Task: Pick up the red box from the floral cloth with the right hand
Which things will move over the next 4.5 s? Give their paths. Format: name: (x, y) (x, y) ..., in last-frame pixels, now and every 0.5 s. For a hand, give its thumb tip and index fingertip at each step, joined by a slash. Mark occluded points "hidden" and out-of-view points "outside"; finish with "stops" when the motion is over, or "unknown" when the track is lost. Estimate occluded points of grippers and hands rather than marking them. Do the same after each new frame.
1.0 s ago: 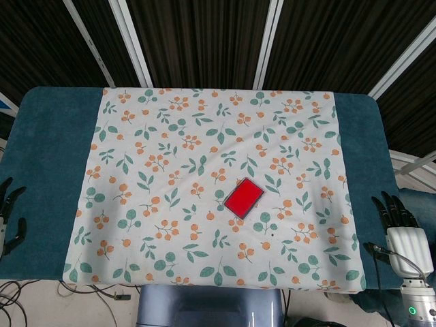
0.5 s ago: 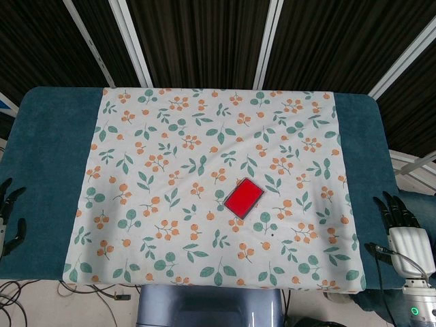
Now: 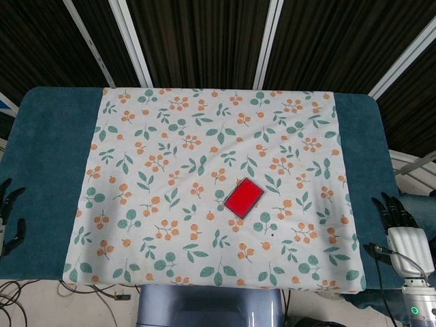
red box: (244, 198) (244, 198) (244, 198) (244, 198) (244, 198) (244, 198) (244, 198) (245, 197) (245, 189) (253, 176)
right robot hand: (364, 245)/(373, 198) (353, 243)/(354, 196) (288, 214)/(275, 179) (258, 209)/(244, 178) (249, 211)/(236, 184) (245, 213)/(231, 186) (242, 214)/(229, 188) (243, 211)/(232, 188) (248, 200)/(235, 175) (257, 192)/(244, 159)

